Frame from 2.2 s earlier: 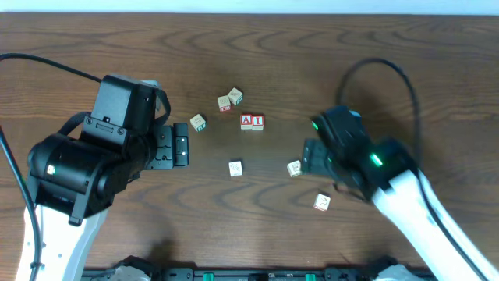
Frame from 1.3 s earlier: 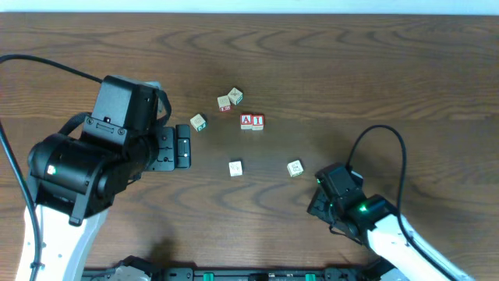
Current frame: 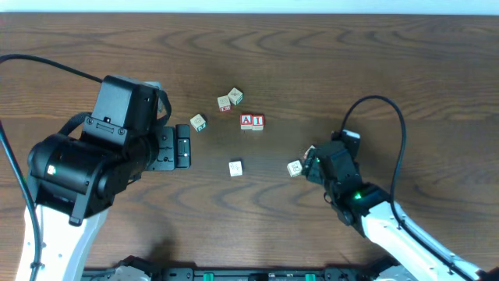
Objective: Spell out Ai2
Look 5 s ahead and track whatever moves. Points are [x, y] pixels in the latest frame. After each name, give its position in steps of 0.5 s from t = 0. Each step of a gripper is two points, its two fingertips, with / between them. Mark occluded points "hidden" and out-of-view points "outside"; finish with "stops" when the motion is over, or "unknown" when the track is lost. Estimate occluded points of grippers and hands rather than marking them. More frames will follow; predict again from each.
right gripper: [306, 162]/[321, 155] [328, 158]/[342, 144] [316, 156]/[322, 146] [315, 157]/[320, 149] [311, 158]/[317, 150] [309, 158]/[314, 150] stops

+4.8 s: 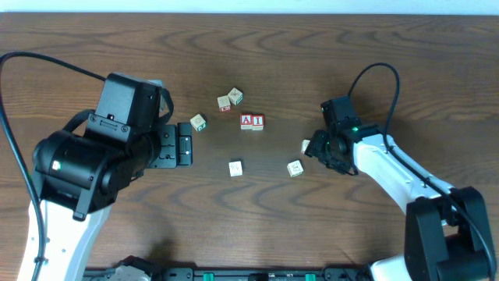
wooden block with a blue 2: [307, 147] [307, 145] [306, 140] [306, 140] [306, 140] [306, 140] [306, 140] [302, 130] [300, 126] stops
right gripper: [309, 151]/[314, 144] [309, 158]/[314, 151] [309, 157]/[314, 150] [308, 151]/[314, 143] [309, 145]/[314, 137] [307, 144]/[313, 136] [304, 144]/[310, 137] [302, 145]/[310, 140] [301, 146]/[310, 142] [299, 140]/[313, 140] [296, 129]/[314, 128]

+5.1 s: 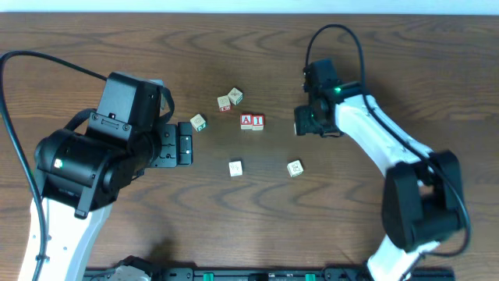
wooden block with a blue 2: [300, 126] hidden [300, 126] [300, 125] hidden hidden hidden hidden hidden hidden [304, 110]
left gripper: [134, 145]/[186, 147] [134, 145]/[186, 147] [134, 145]/[186, 147] [134, 145]/[186, 147] [134, 145]/[186, 147] [133, 145]/[185, 147] [138, 130]/[189, 131] [142, 120]/[193, 120] stops
right gripper: [296, 126]/[314, 125] [294, 125]/[310, 124] [294, 124]/[308, 125] [293, 123]/[306, 126] [292, 121]/[305, 124] [291, 110]/[304, 112] [291, 91]/[304, 91] [296, 108]/[310, 111] [296, 107]/[314, 112] [296, 106]/[319, 113] [296, 112]/[322, 114]

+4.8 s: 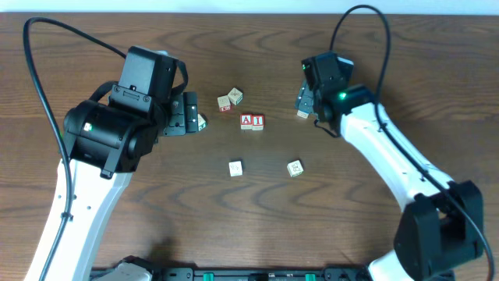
wooden block with a blue 2: [304, 110] hidden [304, 110] [304, 110] [304, 110] [304, 110] [303, 110] [298, 112] [287, 116] [275, 120] hidden
left gripper: [140, 118]/[192, 118] [139, 125]/[190, 126] [138, 128]/[189, 130] [138, 127]/[189, 129] [138, 127]/[189, 129] [138, 127]/[189, 128] [138, 126]/[189, 128] [138, 127]/[189, 129] [137, 129]/[188, 131] stops
right gripper: [296, 105]/[321, 114] [296, 122]/[323, 114] [312, 130]/[331, 111] [312, 130]/[325, 111] [303, 125]/[317, 106] [300, 121]/[313, 103] [300, 117]/[310, 103] [295, 117]/[303, 107] [282, 119]/[292, 112] [269, 122]/[281, 117] [269, 122]/[281, 118]

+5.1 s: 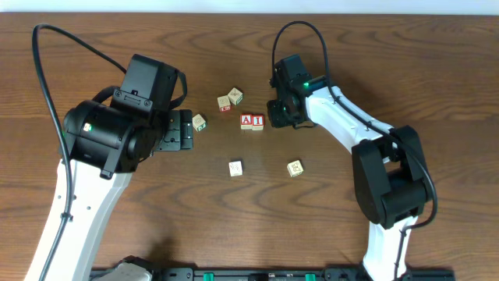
right gripper: [270, 122]/[282, 119] [271, 120]/[283, 120] [271, 120]/[283, 120] [268, 120]/[284, 120] [275, 110]/[290, 109] [279, 111]/[288, 111] [279, 116]/[286, 115] [278, 119]/[285, 119] [276, 119]/[283, 119] [275, 118]/[281, 117] [271, 119]/[278, 118]

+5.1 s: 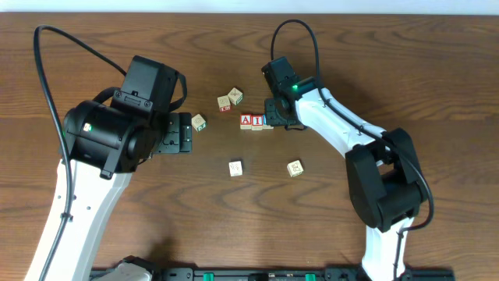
left gripper: [134, 133]/[186, 136] [134, 133]/[186, 135] [83, 122]/[167, 154] [0, 258]/[23, 273] [6, 276]/[68, 241] [135, 181]/[183, 192] [155, 170]/[201, 177] [152, 166]/[193, 171] [134, 166]/[177, 164] [116, 166]/[161, 158] [104, 169]/[146, 155]
right gripper: [271, 119]/[277, 119] [273, 108]/[285, 107] [324, 119]/[376, 116] [382, 192]/[446, 175] [328, 204]/[374, 182] [290, 201]/[327, 173] [280, 199]/[314, 173] [290, 189]/[326, 171] [308, 177]/[348, 169] [327, 165]/[370, 166] [381, 151]/[424, 165]

